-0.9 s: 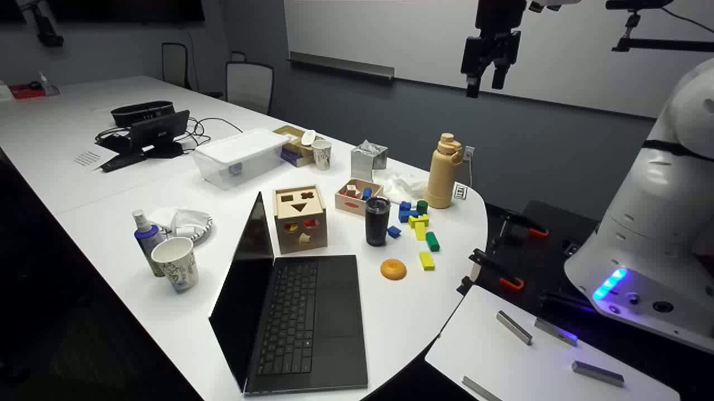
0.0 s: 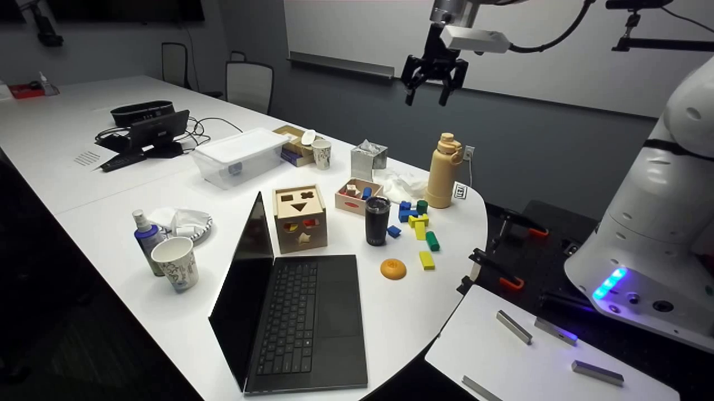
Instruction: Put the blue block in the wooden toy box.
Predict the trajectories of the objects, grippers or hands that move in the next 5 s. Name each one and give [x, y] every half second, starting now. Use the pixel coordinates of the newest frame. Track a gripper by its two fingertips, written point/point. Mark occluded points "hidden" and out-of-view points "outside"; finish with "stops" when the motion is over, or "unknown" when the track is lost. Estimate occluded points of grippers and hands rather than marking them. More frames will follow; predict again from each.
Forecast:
blue block: [405, 208] [405, 208] [405, 208] [405, 208] [405, 208] [405, 208] [405, 208] [405, 208] [405, 208] [402, 202] [379, 178]
gripper: [439, 105]/[409, 104] [415, 134]/[386, 131] [417, 169]/[390, 164] [418, 188]/[393, 182] [419, 201]/[395, 194] [418, 206]/[395, 199] [419, 207]/[397, 199] [418, 207]/[396, 200] [411, 207]/[401, 203] [409, 204]/[399, 201] [389, 171]/[379, 169]

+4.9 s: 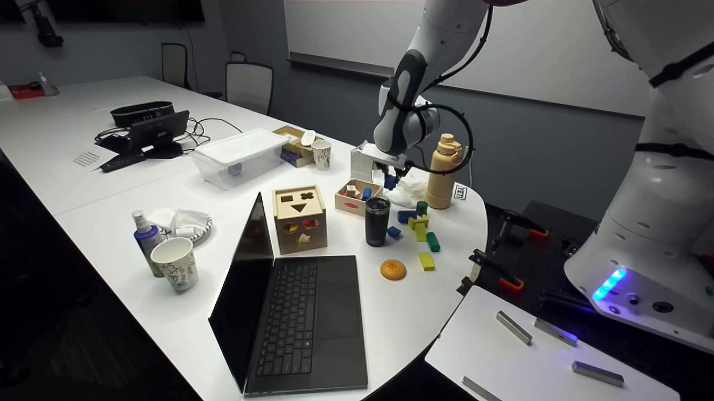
blue block: [390, 182] [348, 167] [324, 169] [309, 175] [311, 186] [310, 188] [309, 190] [307, 190] hidden hidden hidden
gripper: [397, 181]/[387, 177] [355, 163]/[343, 161] [325, 166]/[312, 165] [314, 172]/[302, 172] [317, 180]/[304, 182] [313, 186]/[300, 188] [314, 184]/[301, 186] [311, 185]/[299, 188] [311, 187]/[298, 190] [316, 177]/[289, 182] [318, 165]/[290, 168]

